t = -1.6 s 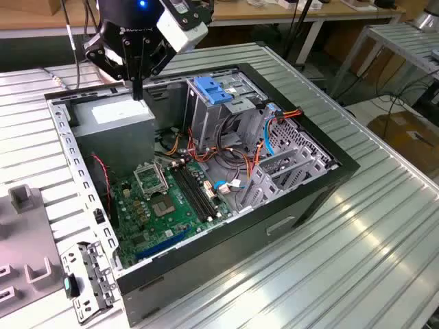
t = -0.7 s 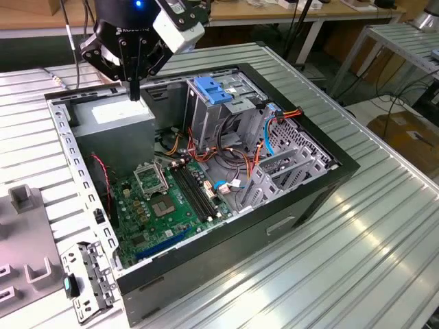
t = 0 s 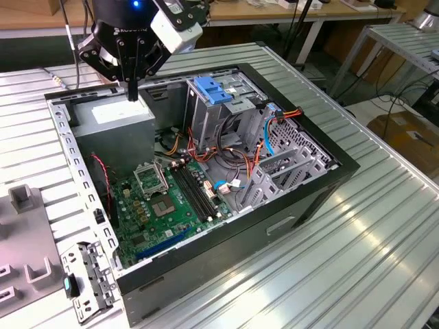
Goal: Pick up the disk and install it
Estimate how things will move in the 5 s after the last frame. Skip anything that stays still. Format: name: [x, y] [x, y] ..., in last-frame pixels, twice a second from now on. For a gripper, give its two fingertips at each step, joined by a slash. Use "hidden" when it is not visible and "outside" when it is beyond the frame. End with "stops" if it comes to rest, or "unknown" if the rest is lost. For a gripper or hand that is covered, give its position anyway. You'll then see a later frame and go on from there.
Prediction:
gripper: [133, 98]/[133, 98] [131, 98]/[131, 99] [130, 99]/[129, 99] [128, 99]/[128, 99] [127, 100]/[126, 100] [125, 100]/[125, 100] [124, 100]/[124, 100] [123, 100]/[123, 100] [122, 101]/[121, 101] stops

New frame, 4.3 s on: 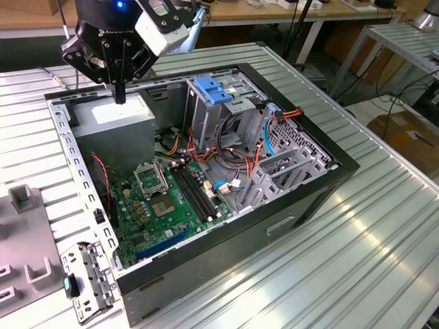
gripper: [121, 101]/[121, 101] [120, 101]/[119, 101] [119, 101]/[118, 101] [118, 102]/[117, 102] [117, 102]/[116, 102] [116, 102]/[116, 102] [115, 102]/[115, 102] [113, 103]/[113, 103] [112, 103]/[112, 103] stops

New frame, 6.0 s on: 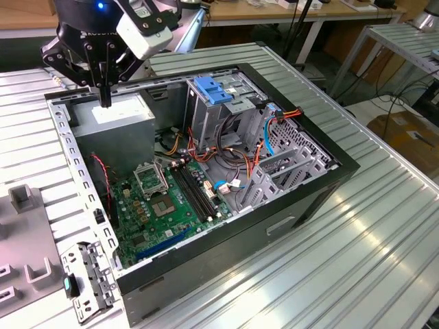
gripper: [107, 104]/[106, 104] [104, 105]/[103, 105] [103, 105]/[103, 105] [94, 107]/[93, 107] [73, 111]/[73, 111] [57, 115]/[56, 115] [35, 119]/[35, 120] [12, 125]/[11, 125] outside outside outside

